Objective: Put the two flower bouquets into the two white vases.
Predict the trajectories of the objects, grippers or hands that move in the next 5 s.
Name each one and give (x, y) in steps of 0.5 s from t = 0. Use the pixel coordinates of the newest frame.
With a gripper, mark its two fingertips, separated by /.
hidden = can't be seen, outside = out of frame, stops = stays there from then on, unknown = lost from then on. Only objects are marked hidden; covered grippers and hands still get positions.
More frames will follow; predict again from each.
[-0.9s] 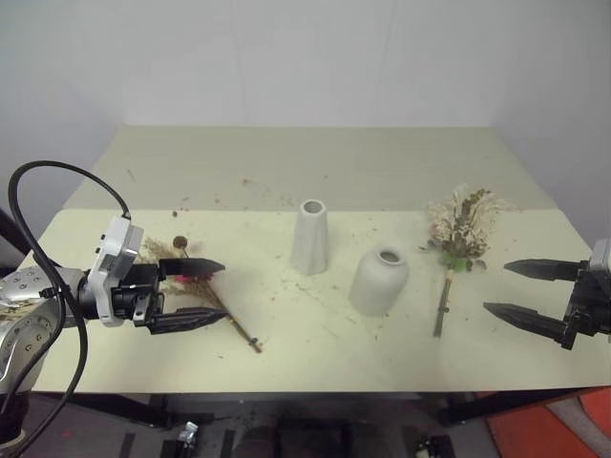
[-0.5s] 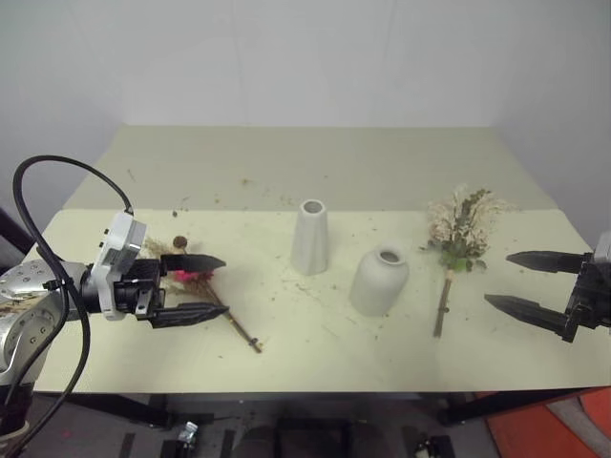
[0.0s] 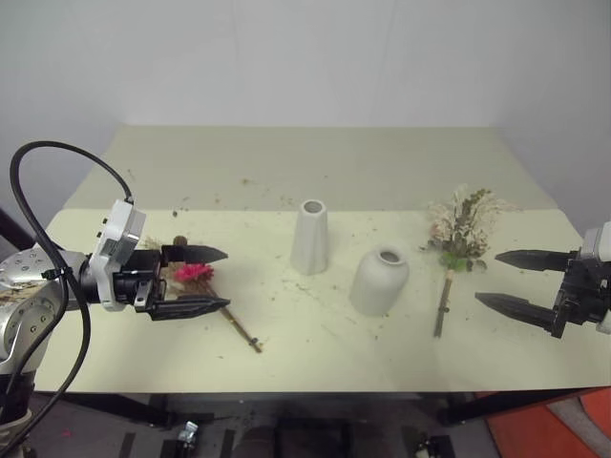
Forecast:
bouquet with bright pink flower and dried grass: (194, 279) (194, 279) (194, 279) (194, 279) (195, 253) (197, 211) (198, 169) (253, 80) (303, 48) (318, 64) (320, 111)
left gripper: (228, 256)/(231, 302) (194, 280)/(214, 313) (202, 291)/(221, 311) (222, 298)/(234, 307) (225, 283)/(236, 287) (221, 252)/(228, 256) (216, 222)/(220, 224) (270, 136)/(275, 139) (317, 108)/(322, 111) (329, 130)/(333, 133) (325, 168)/(329, 171)
right gripper: (495, 257)/(475, 295) (471, 226)/(456, 267) (456, 214)/(443, 257) (443, 205)/(430, 251) (444, 204)/(430, 251) (447, 208)/(433, 254) (450, 212)/(436, 258) (460, 213)/(446, 255) (469, 213)/(455, 254) stops

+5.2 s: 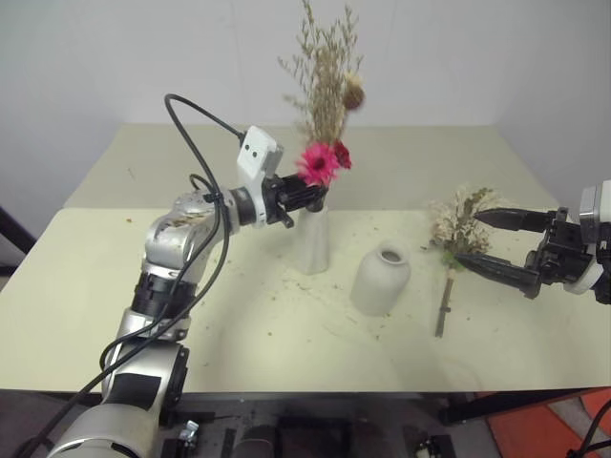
bouquet with bright pink flower and dried grass: (322, 136) (319, 147) (321, 147) (318, 147) (313, 146) (310, 146) (311, 146) (311, 146) (310, 146) (306, 148) (311, 149)
bouquet with cream flowers and pale roses: (458, 247) (458, 247) (458, 247) (458, 247) (487, 160) (506, 76) (460, 87) (432, 126) (390, 160) (382, 177) (387, 177)
left gripper: (324, 187)/(327, 191) (271, 214)/(285, 251) (281, 215)/(280, 262) (283, 219)/(282, 268) (282, 219)/(282, 267) (280, 219)/(280, 266) (281, 219)/(279, 266) (281, 218)/(279, 265) (280, 217)/(277, 265) (269, 225)/(270, 270) (244, 247)/(252, 288)
right gripper: (473, 216)/(454, 257) (494, 227)/(464, 251) (456, 268)/(443, 277) (443, 270)/(434, 277) (453, 202)/(450, 206) (455, 137)/(451, 140) (410, 156)/(405, 160) (386, 202)/(380, 206) (409, 223)/(382, 247) (450, 242)/(426, 271) (481, 239)/(456, 270)

